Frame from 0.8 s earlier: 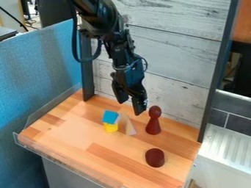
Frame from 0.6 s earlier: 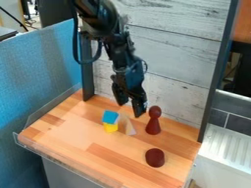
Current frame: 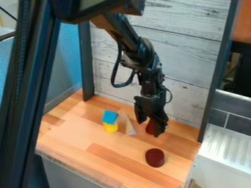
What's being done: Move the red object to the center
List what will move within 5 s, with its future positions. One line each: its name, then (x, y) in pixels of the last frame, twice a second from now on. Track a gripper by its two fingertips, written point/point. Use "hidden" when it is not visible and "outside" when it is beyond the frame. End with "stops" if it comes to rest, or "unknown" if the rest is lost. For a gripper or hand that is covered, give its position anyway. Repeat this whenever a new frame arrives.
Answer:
dark red wooden pawn: (154, 121) (155, 120) (155, 122) (153, 125) (151, 127) (153, 139) (155, 145) (158, 145) (156, 146) (154, 147) (150, 146)
black robot gripper: (142, 122)/(157, 135) (147, 116)/(161, 128) (147, 115)/(160, 124) (147, 115)/(157, 122) (144, 117)/(155, 124) (146, 128)/(156, 135) (148, 134)/(158, 142) (151, 135)/(162, 143) (148, 135)/(162, 147) (146, 136)/(161, 148) (142, 127)/(157, 140)

